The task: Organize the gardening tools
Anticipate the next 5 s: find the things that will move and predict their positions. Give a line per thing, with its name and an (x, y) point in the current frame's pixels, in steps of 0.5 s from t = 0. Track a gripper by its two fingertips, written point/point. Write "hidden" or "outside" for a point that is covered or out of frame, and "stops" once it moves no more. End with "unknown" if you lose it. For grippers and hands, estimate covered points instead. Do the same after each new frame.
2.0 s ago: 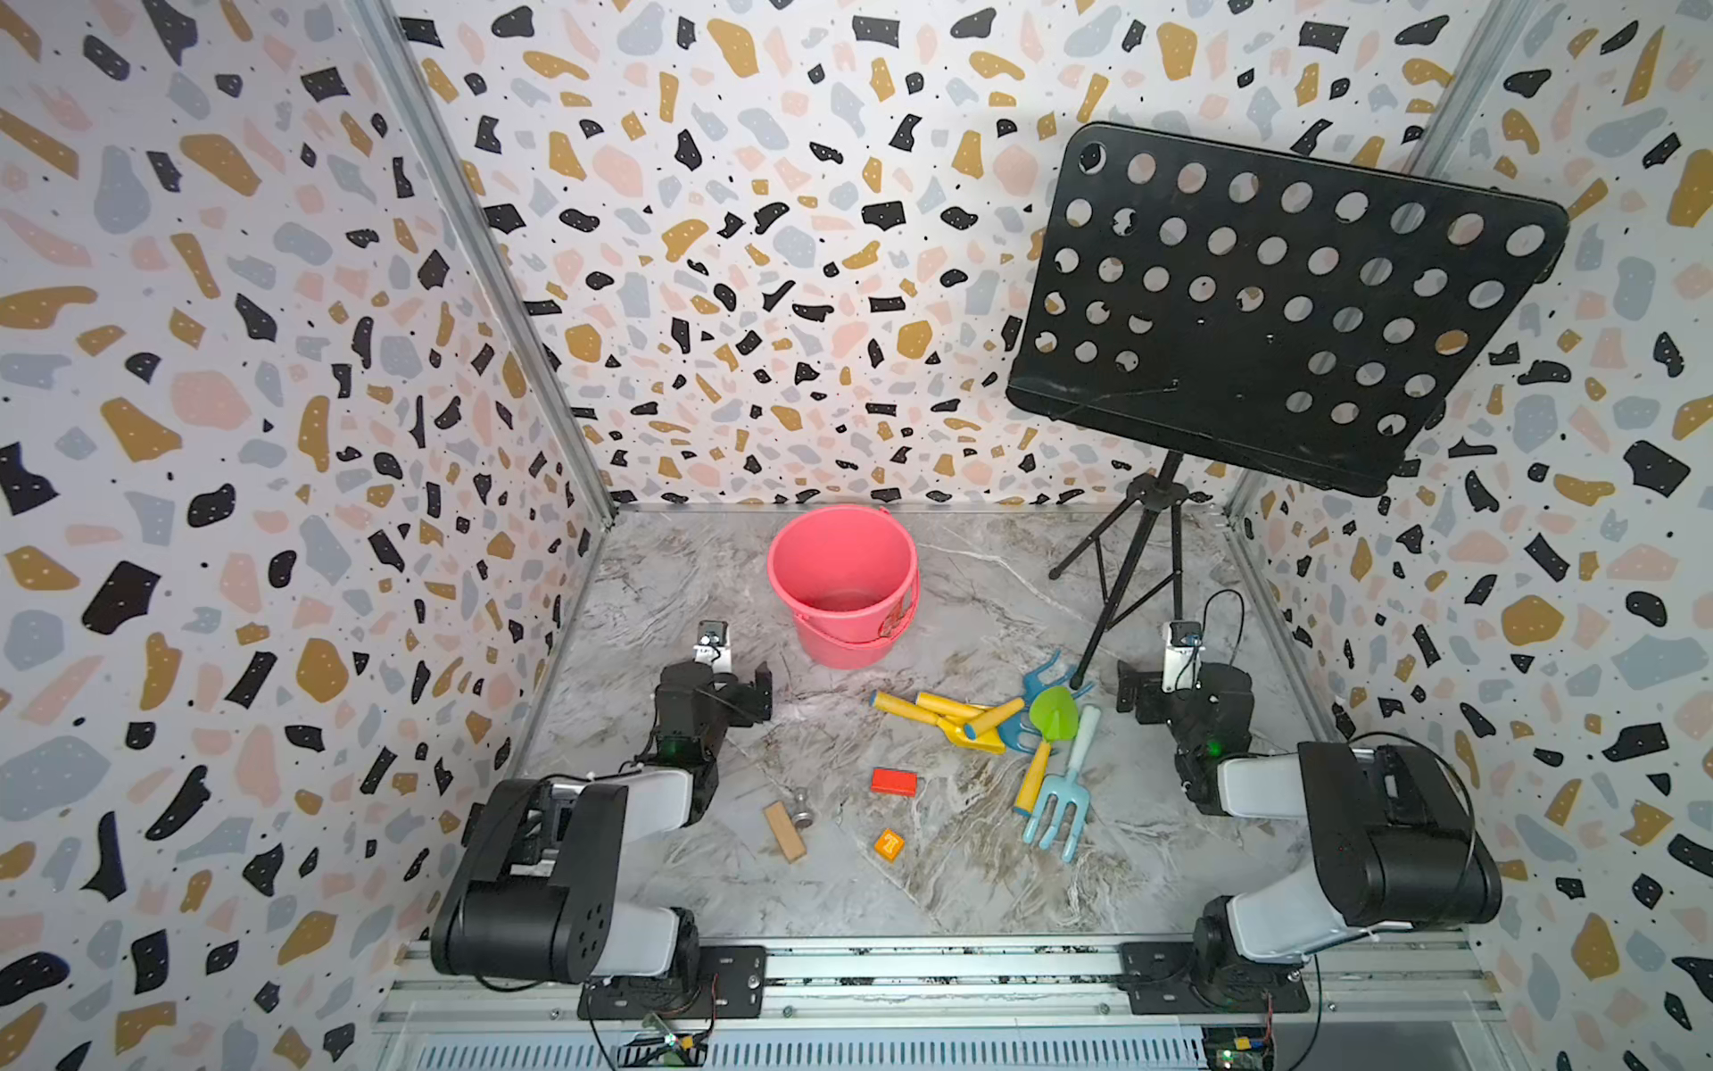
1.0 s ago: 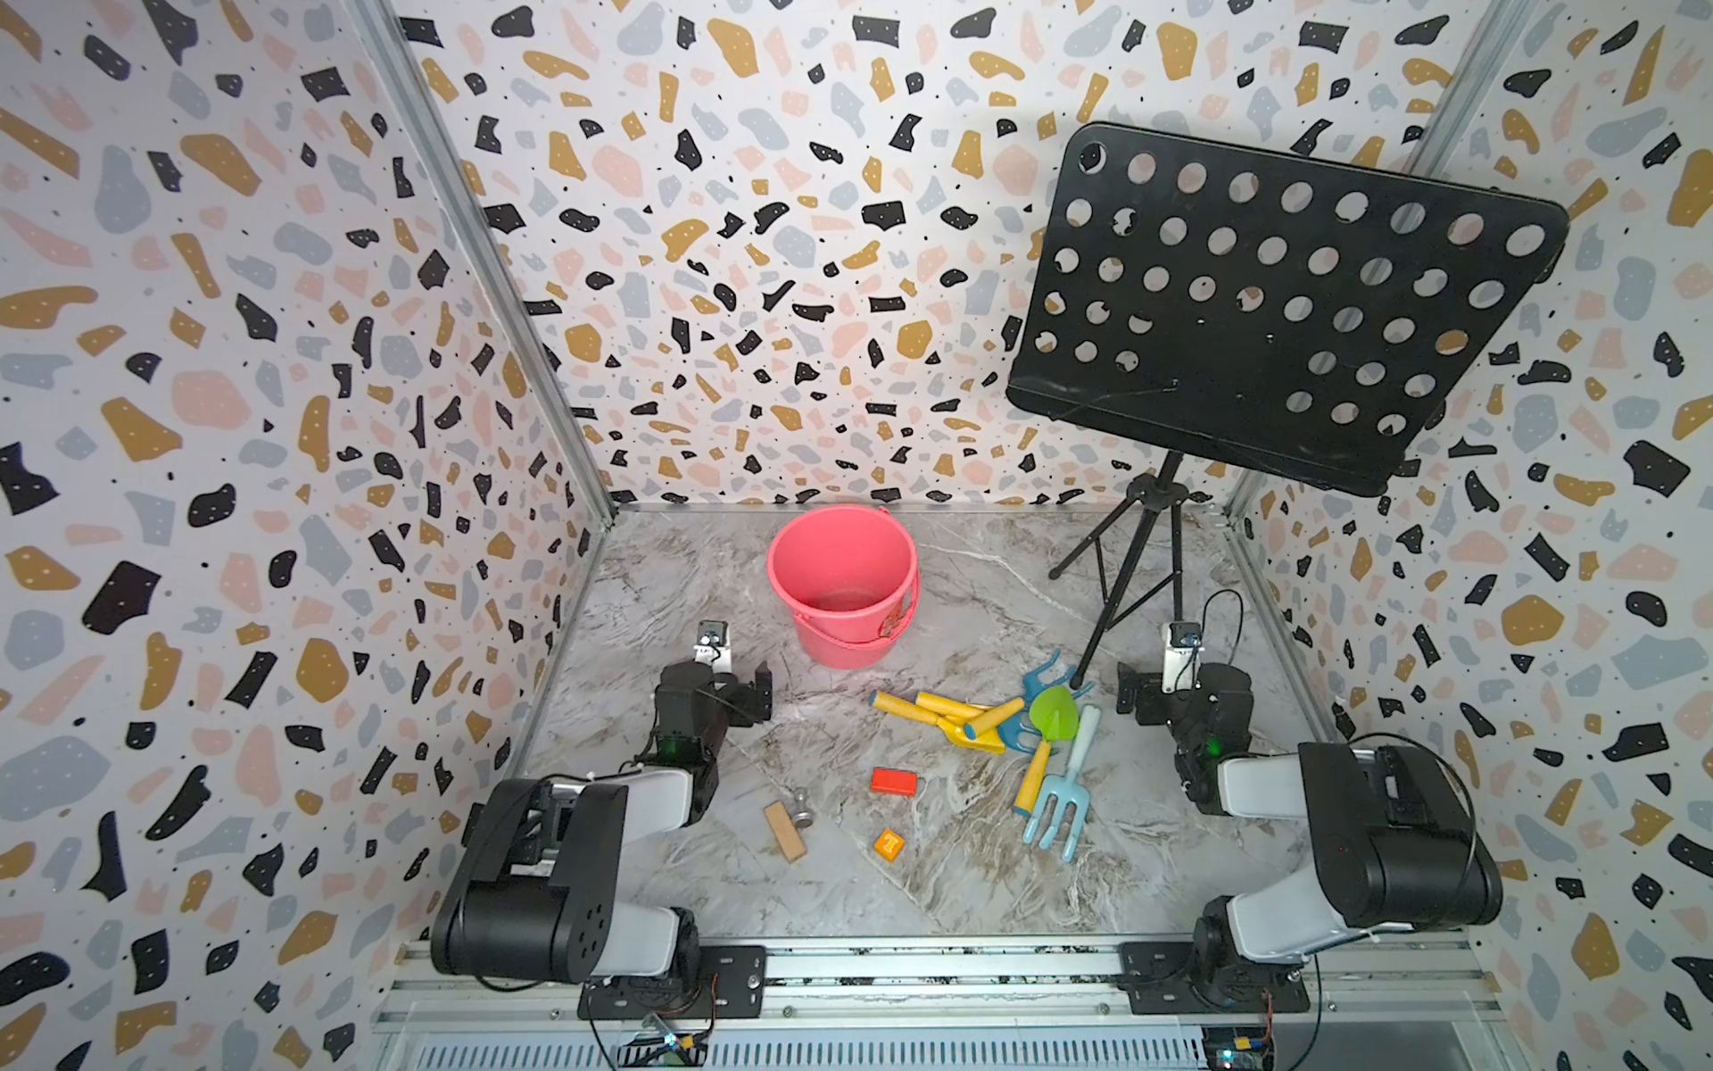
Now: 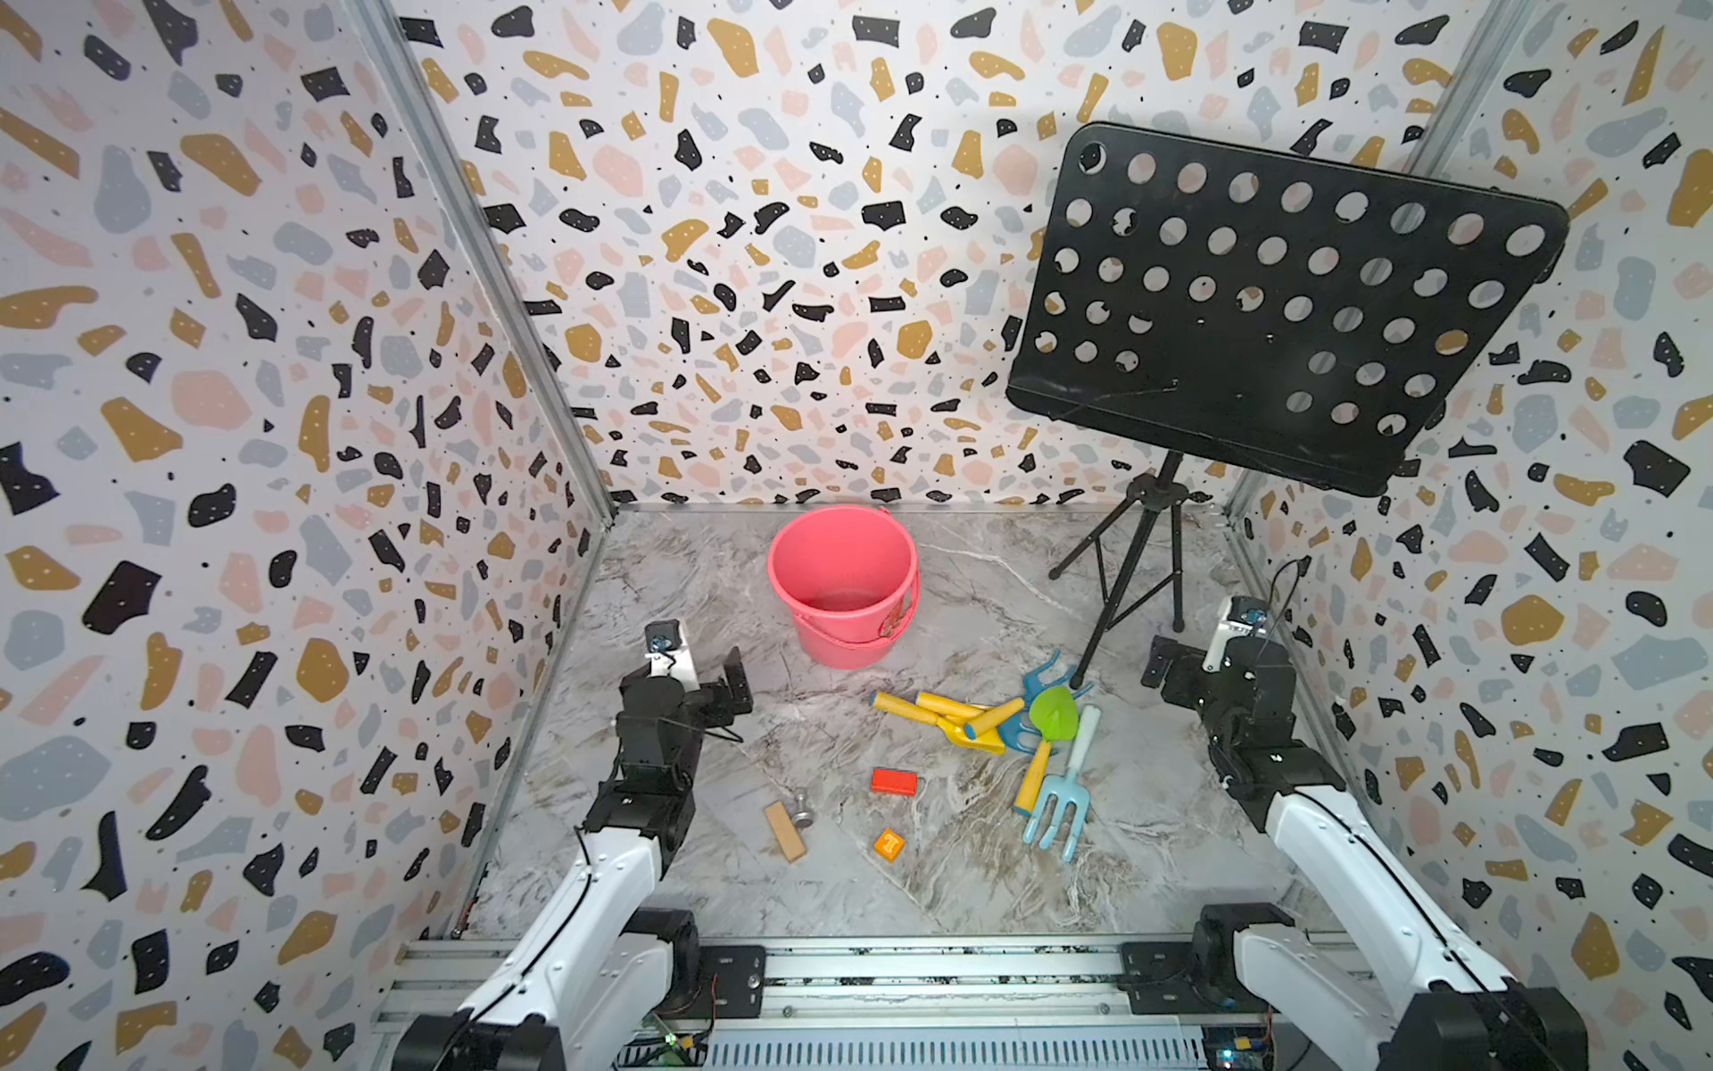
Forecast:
robot's left gripper: (661, 662)/(735, 653) (705, 685)/(778, 681) (732, 684)/(805, 684) stops
robot's right gripper: (1158, 639)/(1229, 659) (1142, 689)/(1216, 704) (1134, 724)/(1211, 735) (1122, 755)/(1184, 761) (1091, 772)/(1132, 776) (1066, 766)/(1101, 771) (1051, 769)/(1081, 772) (1030, 764)/(1062, 766) (1028, 763)/(1059, 765) (1032, 761)/(1053, 762) (1038, 740)/(1054, 740)

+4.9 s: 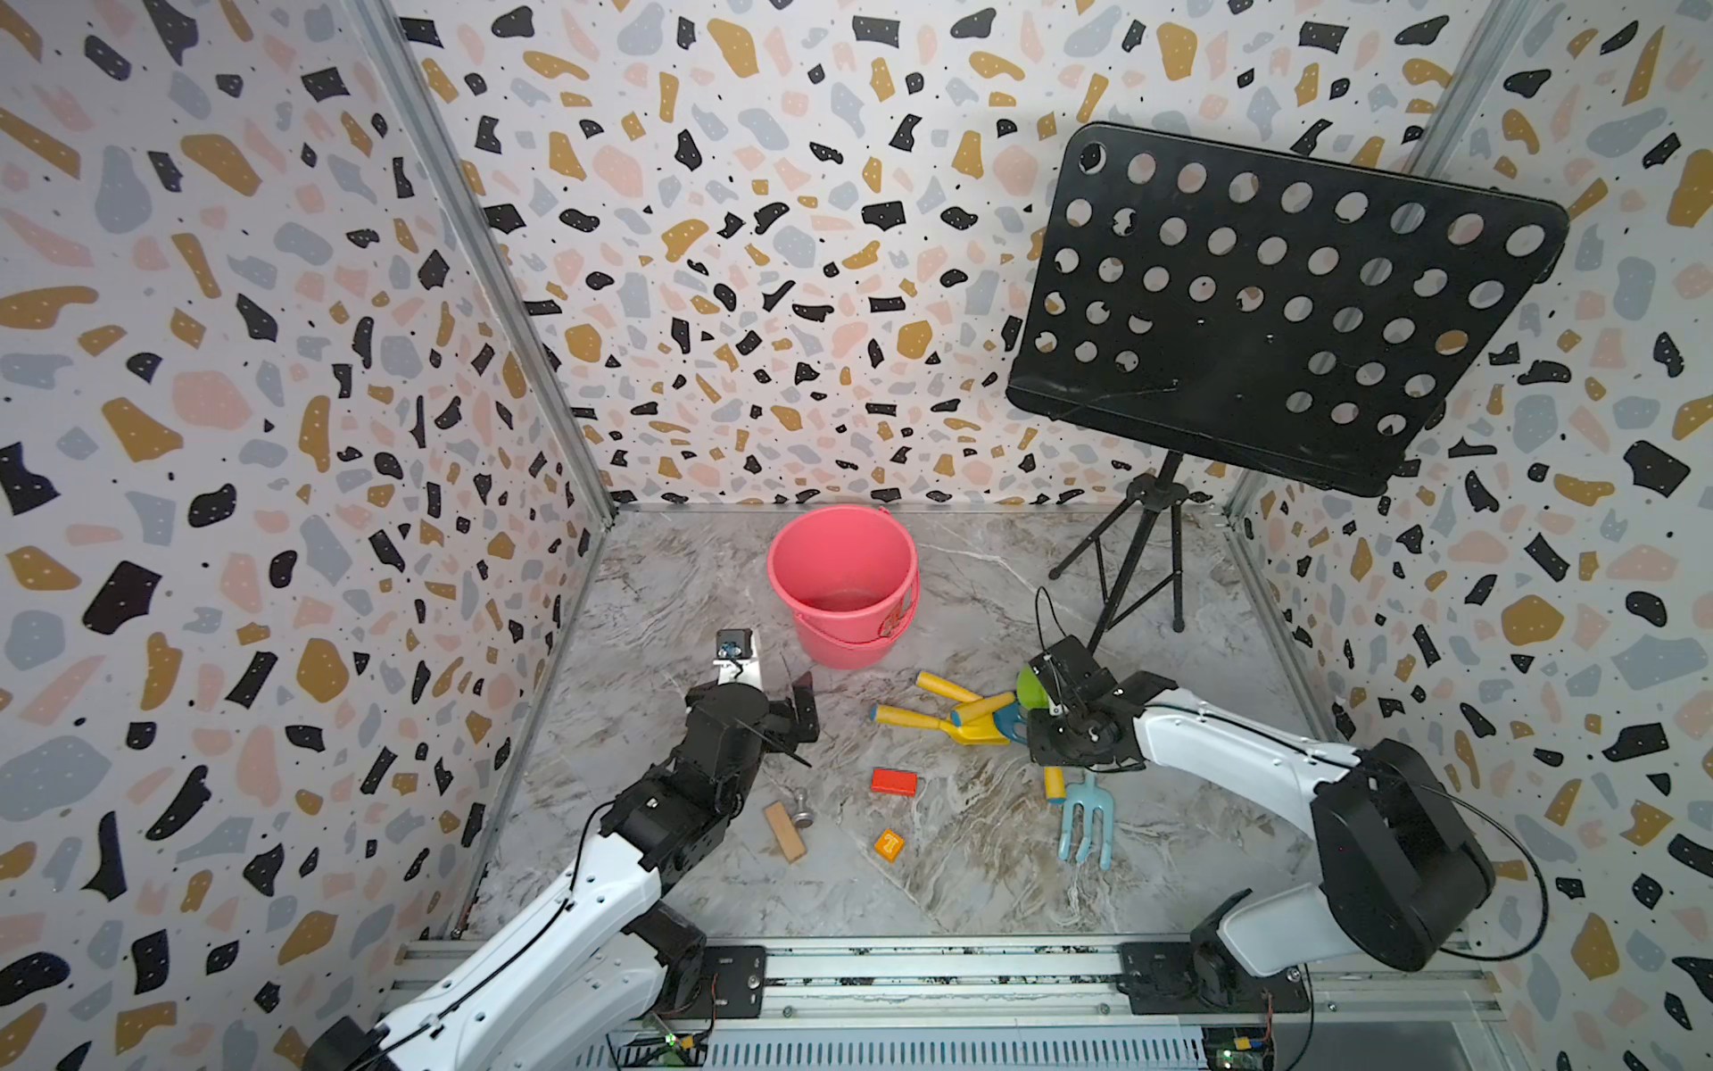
green trowel with yellow handle: (1044, 728) (1026, 684) (1001, 659) (977, 679) (958, 670) (940, 654) (887, 568) (830, 520) (836, 548) (857, 572) (865, 591)
robot's left gripper: (734, 679)/(809, 677) (740, 664)/(814, 656) (837, 648)/(895, 632) (914, 622)/(960, 609) (940, 626)/(951, 623) (947, 616)/(949, 616) (886, 535)/(888, 536) (830, 482)/(833, 482) (850, 529)/(852, 529) (850, 542)/(863, 542) (825, 531)/(874, 530)
robot's right gripper: (1037, 747)/(1053, 747) (1020, 715)/(1034, 712) (993, 693)/(1005, 686) (974, 704)/(984, 695) (964, 705)/(974, 695) (954, 712)/(992, 678) (1026, 697)/(1096, 679) (1086, 711)/(1164, 711) (1102, 743)/(1174, 748) (1093, 759)/(1159, 765) (1082, 755)/(1146, 767)

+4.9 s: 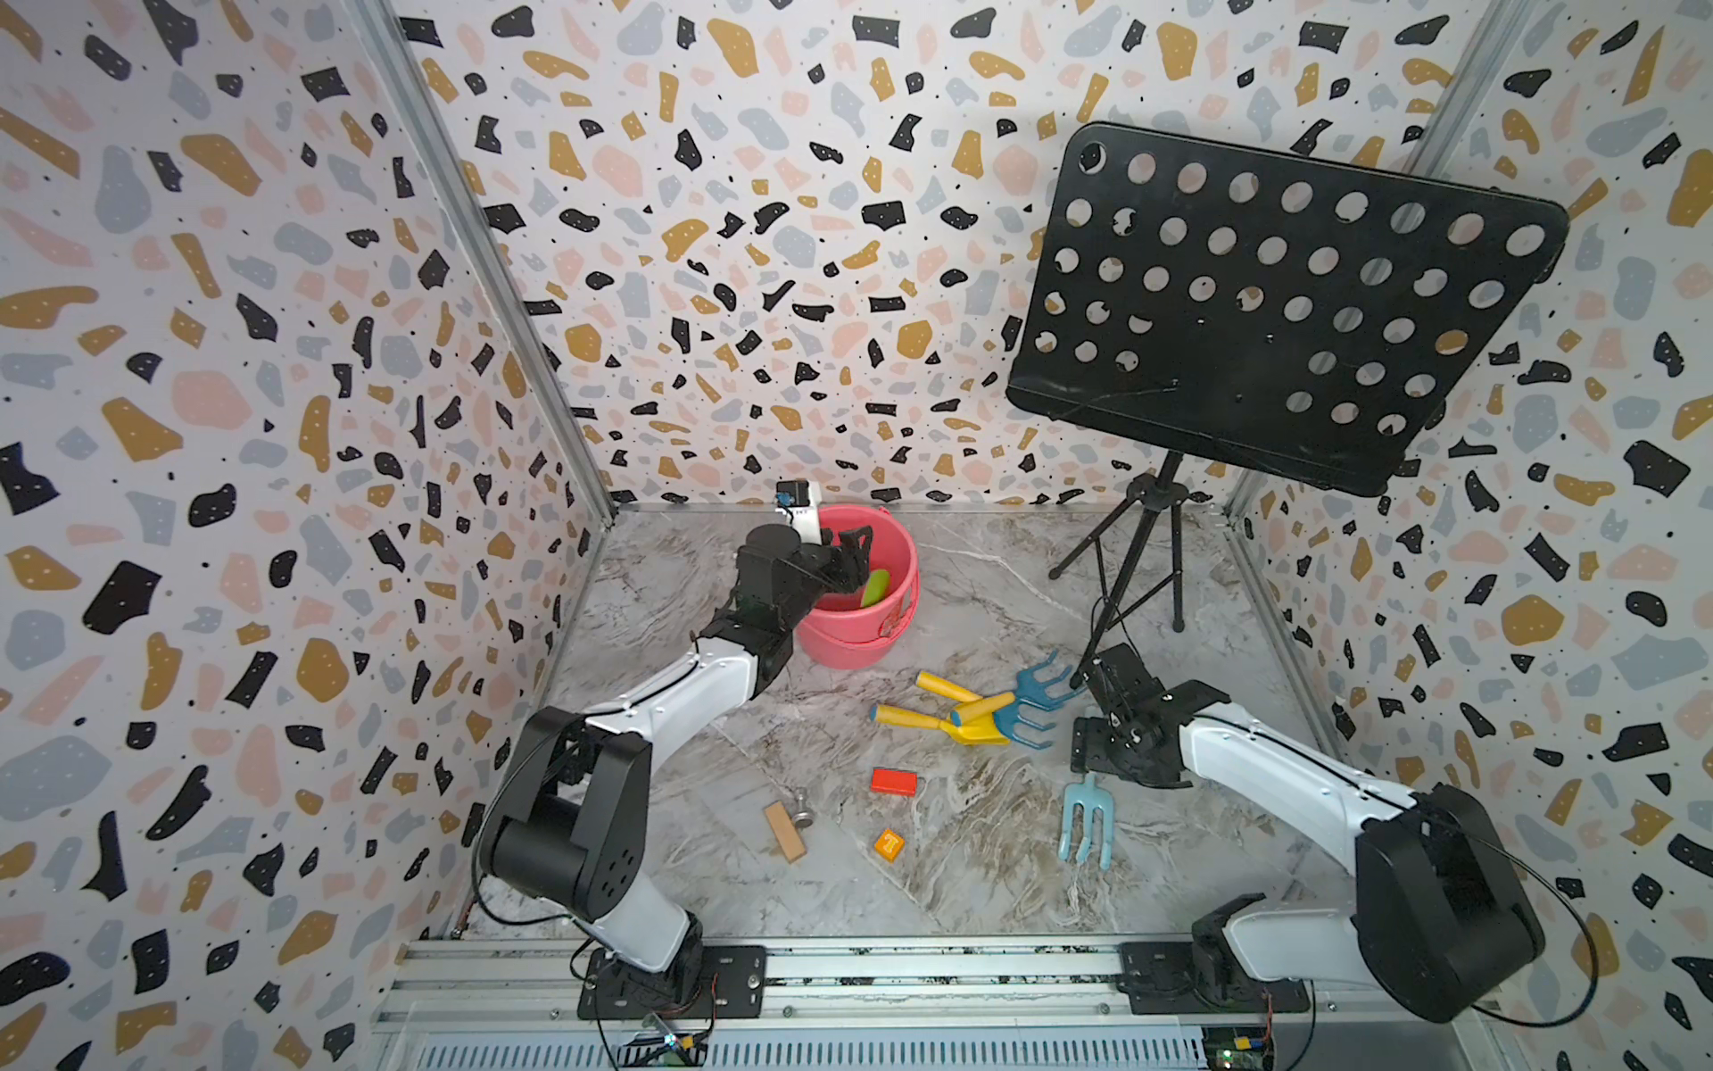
robot's left gripper: (832, 532)/(871, 531) (810, 534)/(872, 530) (801, 526)/(865, 521) (806, 544)/(867, 538) (802, 583)/(862, 576) (799, 608)/(857, 598) (786, 623)/(847, 611) (783, 626)/(845, 614) (783, 630)/(845, 619) (804, 646)/(865, 640) (806, 646)/(867, 640)
robot's right gripper: (1084, 756)/(1145, 767) (1072, 737)/(1139, 747) (1095, 724)/(1155, 736) (1139, 765)/(1192, 783) (1128, 782)/(1185, 812) (1089, 810)/(1135, 839) (1044, 777)/(1076, 798) (1025, 728)/(1066, 743) (1075, 735)/(1128, 754) (1096, 781)/(1155, 802) (1089, 818)/(1143, 840)

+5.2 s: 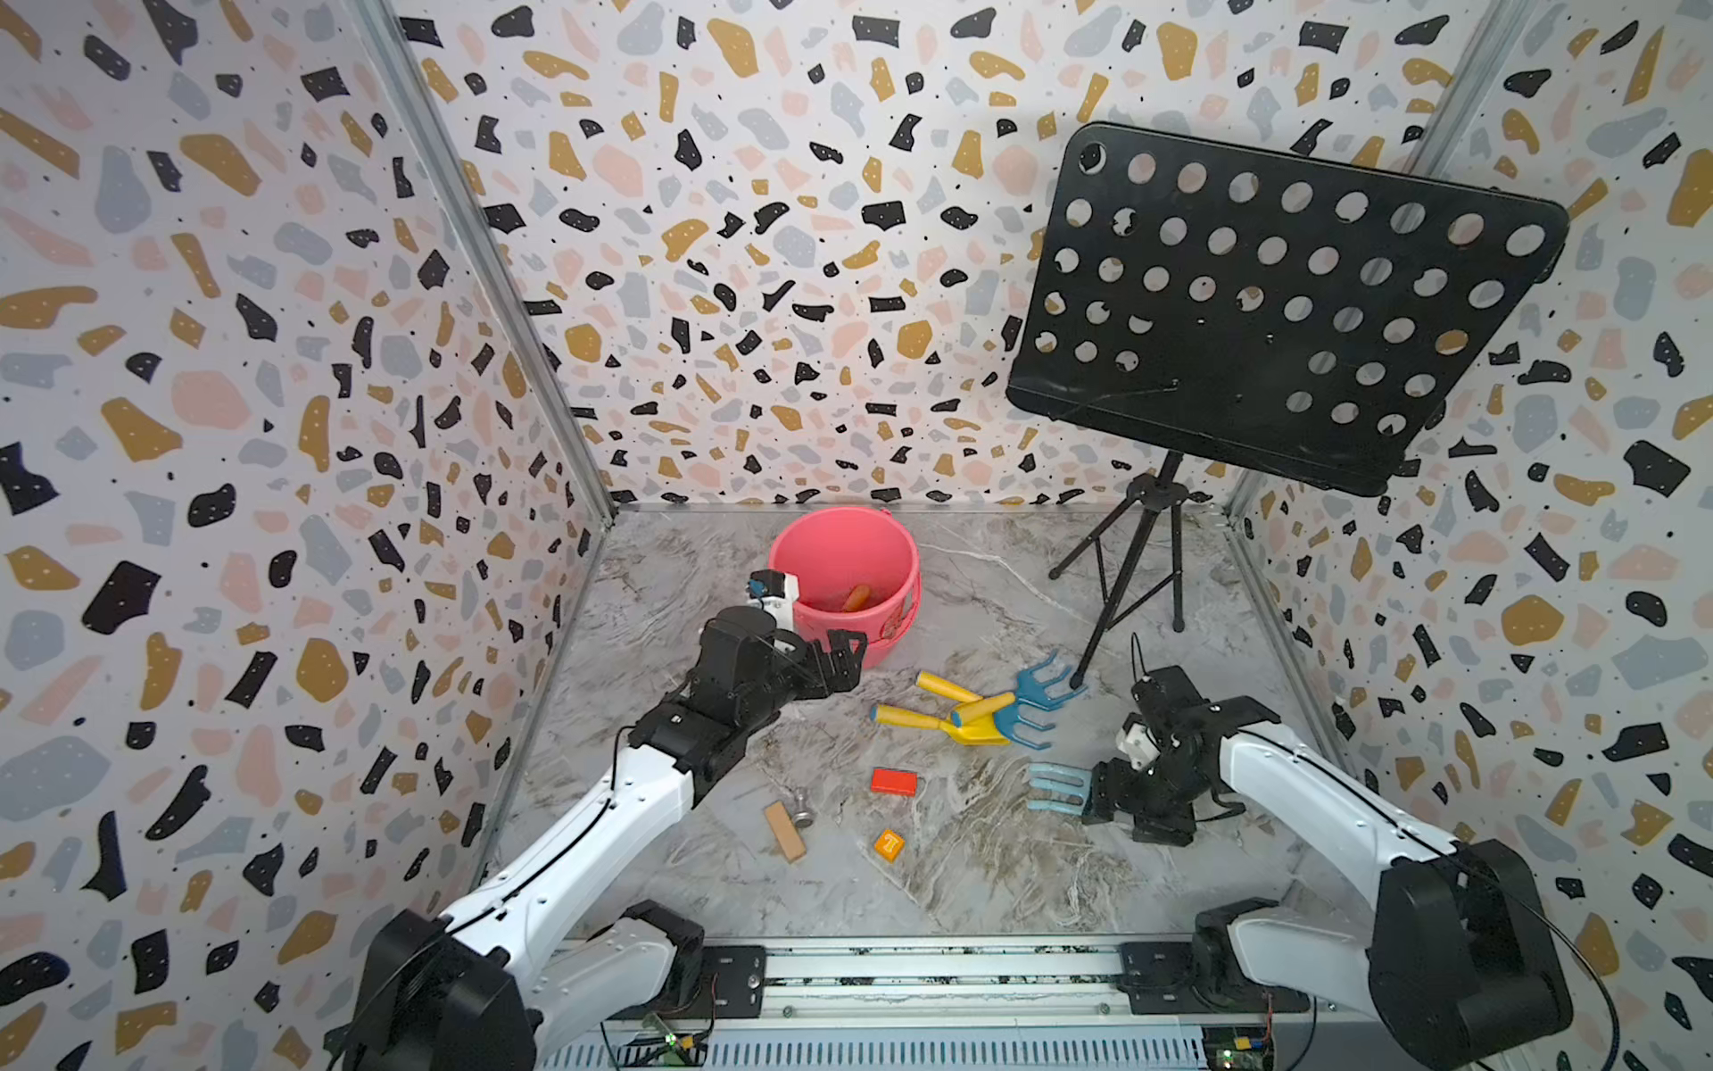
light blue hand fork: (1100, 795) (1094, 774) (1072, 737) (1064, 727) (1072, 742) (1083, 782) (1079, 795) (1073, 803) (1095, 806) (1081, 779) (1037, 704)
yellow toy shovel: (947, 723) (952, 721) (967, 735) (982, 747) stops
blue claw with yellow handle: (982, 710) (984, 703) (980, 679) (980, 664) stops
robot's right gripper: (1082, 821)/(1133, 838) (1029, 805)/(1075, 821) (1006, 734)/(1052, 743) (1045, 701)/(1094, 711) (1055, 717)/(1103, 726) (1074, 775)/(1123, 790) (1080, 816)/(1129, 829) (1085, 844)/(1127, 850) (1088, 842)/(1109, 845) (1077, 821)/(1091, 823) (1035, 739)/(1047, 738)

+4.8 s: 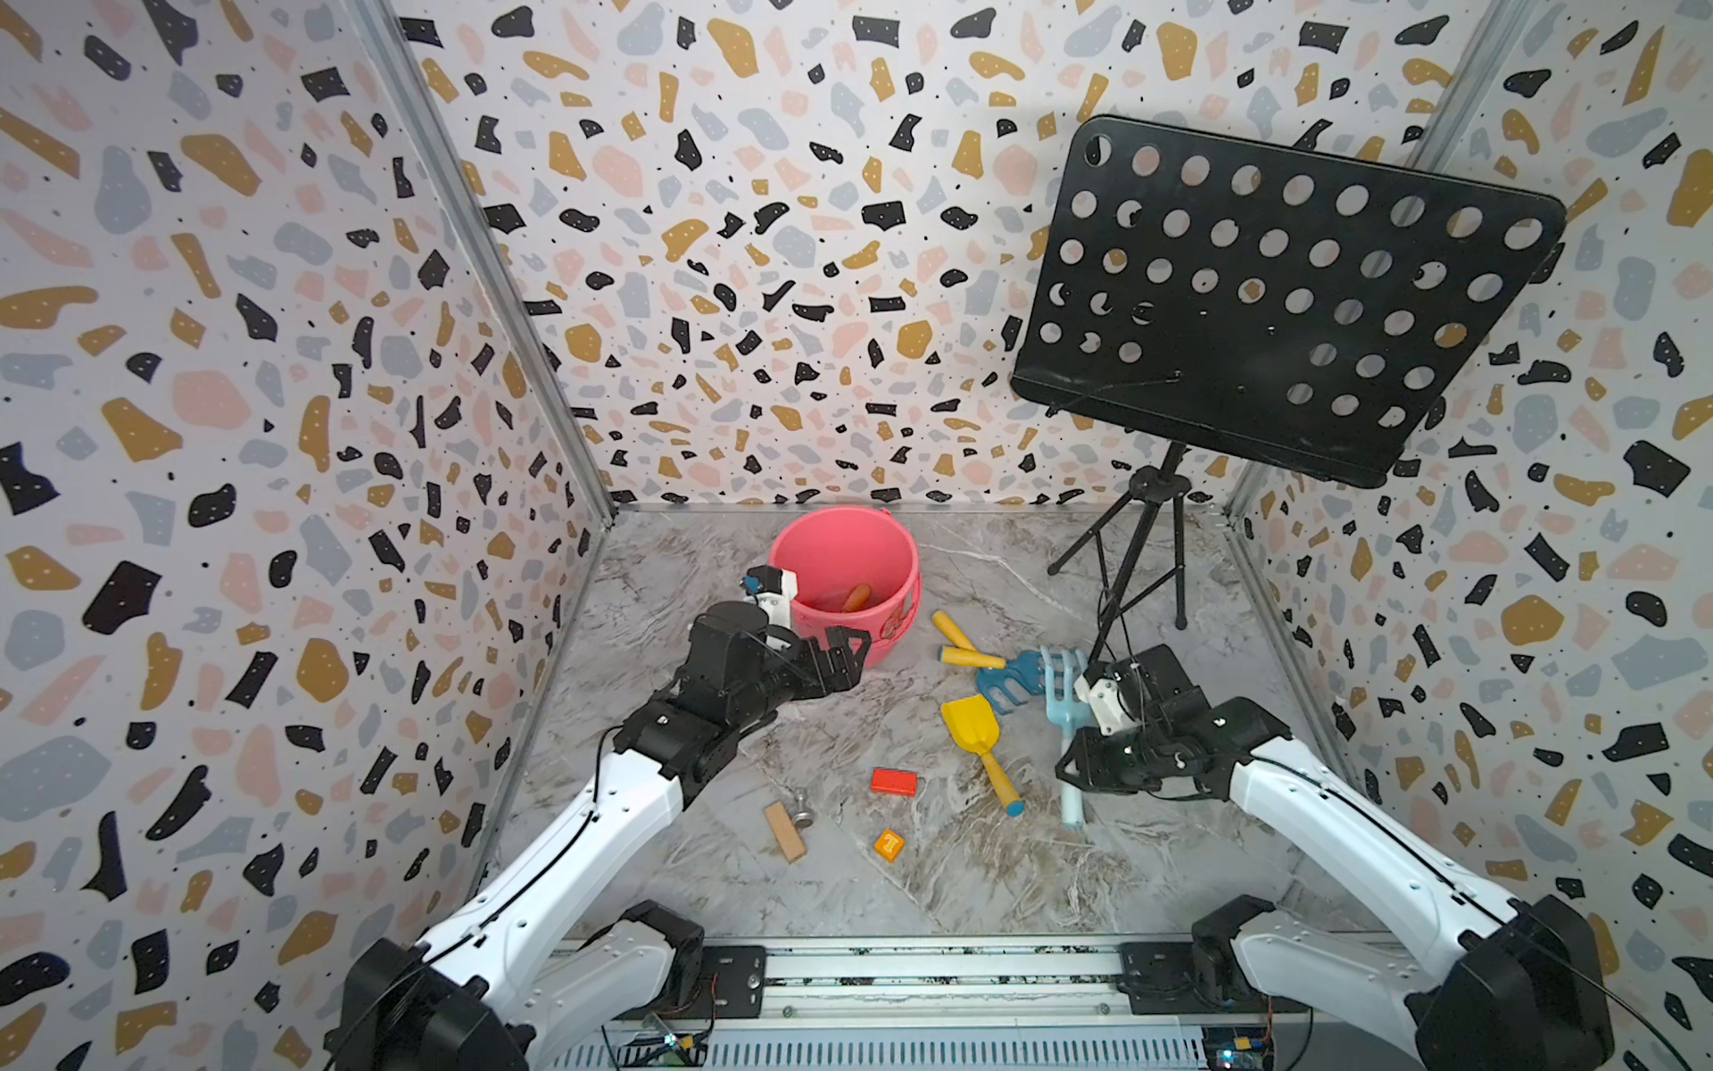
light blue hand fork: (1065, 726) (996, 671) (957, 656) (951, 656) (930, 639) (884, 575) (856, 520) (841, 499) (842, 529) (840, 549) (838, 555)
robot's left gripper: (810, 647)/(870, 639) (874, 641)/(931, 644) (897, 636)/(948, 642) (924, 625)/(944, 627) (927, 616)/(930, 617) (880, 558)/(883, 559) (836, 457)/(839, 457) (845, 480)/(848, 481) (846, 524)/(848, 524) (836, 535)/(859, 538) (810, 520)/(863, 525)
robot's right gripper: (1058, 773)/(1071, 774) (994, 712)/(1006, 709) (961, 713)/(972, 706) (956, 716)/(967, 708) (946, 716)/(975, 698) (961, 717)/(1019, 690) (982, 719)/(1046, 698) (987, 735)/(1052, 716) (981, 767)/(1045, 750) (976, 791)/(1034, 776) (979, 805)/(1027, 792)

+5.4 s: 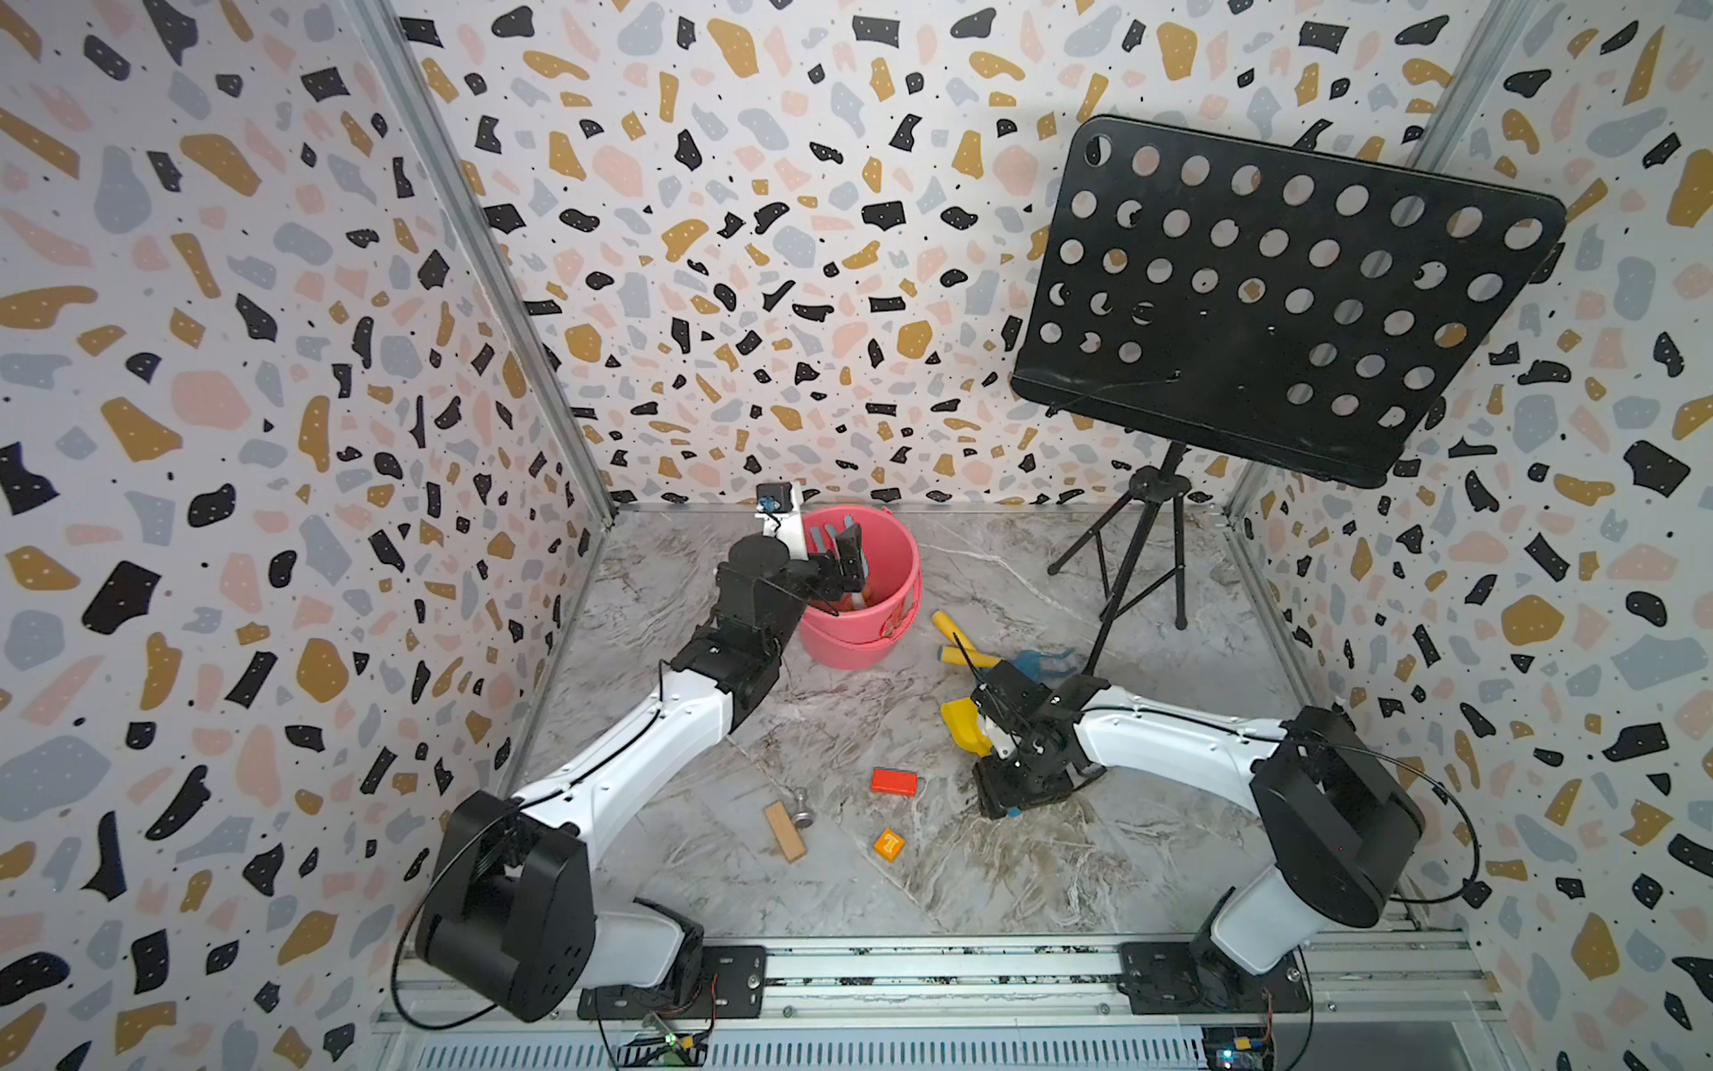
yellow toy shovel: (982, 747) (982, 747) (980, 740) (982, 719) (980, 688) (980, 666) (970, 667) (965, 667) (919, 601) (859, 515) (840, 501)
robot's left gripper: (787, 528)/(857, 528) (777, 562)/(845, 553) (777, 606)/(842, 592) (795, 624)/(856, 610) (829, 637)/(884, 625) (875, 641)/(931, 637) (916, 649)/(952, 648) (939, 645)/(942, 645) (909, 608)/(913, 609) (836, 493)/(841, 493) (827, 494)/(832, 496)
robot's right gripper: (981, 812)/(1022, 802) (988, 808)/(1012, 801) (996, 802)/(1012, 797) (1002, 789)/(1017, 783) (996, 756)/(1011, 747) (994, 735)/(1009, 725) (983, 741)/(996, 729) (979, 742)/(995, 728) (971, 744)/(1024, 705) (1012, 711)/(1080, 690) (1042, 691)/(1117, 684)

